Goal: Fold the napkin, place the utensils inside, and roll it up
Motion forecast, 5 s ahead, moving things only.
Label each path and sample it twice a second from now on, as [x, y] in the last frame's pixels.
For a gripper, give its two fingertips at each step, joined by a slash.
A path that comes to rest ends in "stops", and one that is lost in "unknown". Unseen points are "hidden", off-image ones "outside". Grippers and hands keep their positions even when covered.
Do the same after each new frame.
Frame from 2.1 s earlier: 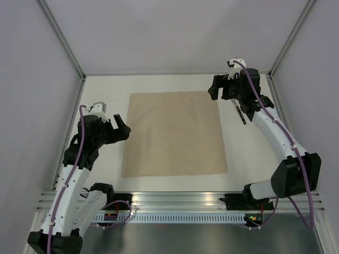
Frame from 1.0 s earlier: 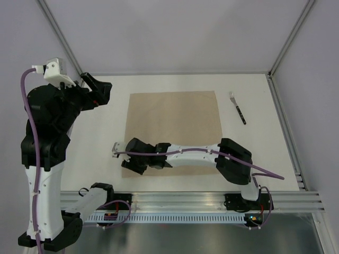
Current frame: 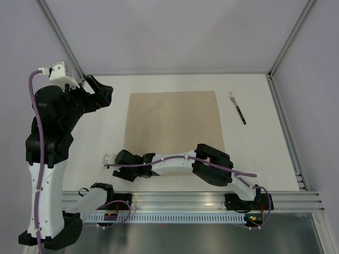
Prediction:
robot's left gripper: [91, 92]/[111, 87] [91, 94]/[111, 89] [92, 94]/[112, 89] [92, 94]/[112, 89] [94, 93]/[114, 88] [94, 93]/[113, 88] [94, 94]/[114, 89] [94, 94]/[114, 89] [95, 94]/[114, 89] [95, 94]/[115, 89] [99, 93]/[118, 89]
robot's right gripper: [125, 176]/[127, 169] [125, 174]/[125, 172] [123, 172]/[123, 172] [123, 163]/[123, 163] [130, 154]/[131, 153] [121, 176]/[122, 170] [122, 176]/[123, 169] [123, 172]/[123, 172] [122, 171]/[122, 171] [123, 159]/[123, 159] [143, 133]/[143, 133]

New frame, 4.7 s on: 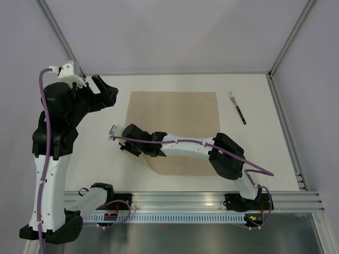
beige cloth napkin: [175, 131] [180, 128] [183, 125] [187, 122] [188, 121] stops
robot's left gripper: [97, 94]/[116, 89] [101, 93]/[120, 88] [104, 92]/[123, 88] [107, 91]/[125, 87] [108, 91]/[126, 87] [109, 91]/[127, 87] [110, 91]/[127, 87] [111, 90]/[128, 87] [112, 92]/[129, 88] stops
robot's right gripper: [131, 147]/[131, 147] [154, 123]/[154, 123] [173, 112]/[173, 112] [188, 103]/[188, 103] [199, 97]/[199, 97] [206, 92]/[206, 92] [210, 88]/[210, 88] [207, 95]/[209, 94] [209, 97]/[212, 96] [208, 101]/[211, 100] [210, 100]/[210, 100]

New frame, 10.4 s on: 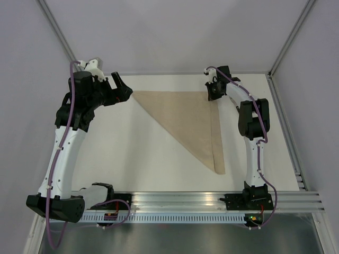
robot's left gripper: [114, 94]/[131, 90] [114, 94]/[131, 90] [114, 94]/[131, 90] [115, 96]/[132, 92] [116, 104]/[133, 100] stops
robot's right gripper: [209, 99]/[209, 99] [209, 100]/[209, 100] [207, 100]/[207, 100] [206, 99]/[210, 98] [207, 99]/[210, 97] [208, 101]/[211, 100] [208, 101]/[210, 100] [206, 101]/[208, 100] [207, 101]/[207, 101] [204, 102]/[204, 102] [200, 104]/[203, 103]

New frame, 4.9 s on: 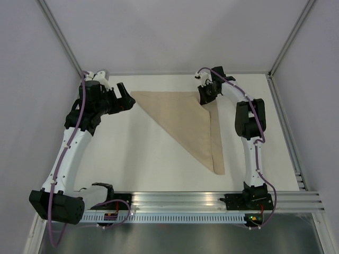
robot's right gripper: [201, 103]/[202, 103] [198, 102]/[202, 100] [197, 105]/[203, 101] [202, 102]/[208, 98] [205, 100]/[210, 97] [205, 99]/[208, 97] [206, 100]/[208, 99] [207, 100]/[209, 99] [208, 99]/[208, 99] [208, 96]/[208, 96] [209, 94]/[209, 94]

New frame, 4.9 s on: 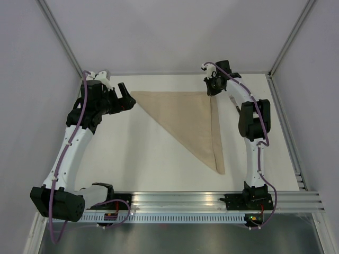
beige cloth napkin: [190, 120] [191, 118] [191, 117] [192, 116] stops
robot's right gripper: [209, 94]/[209, 94] [211, 90]/[211, 90] [211, 86]/[211, 86] [210, 84]/[210, 84] [214, 82]/[214, 82] [216, 82]/[216, 82] [216, 82]/[216, 82] [216, 84]/[217, 83] [229, 88]/[236, 86] [236, 103]/[242, 101] [236, 108]/[239, 108]

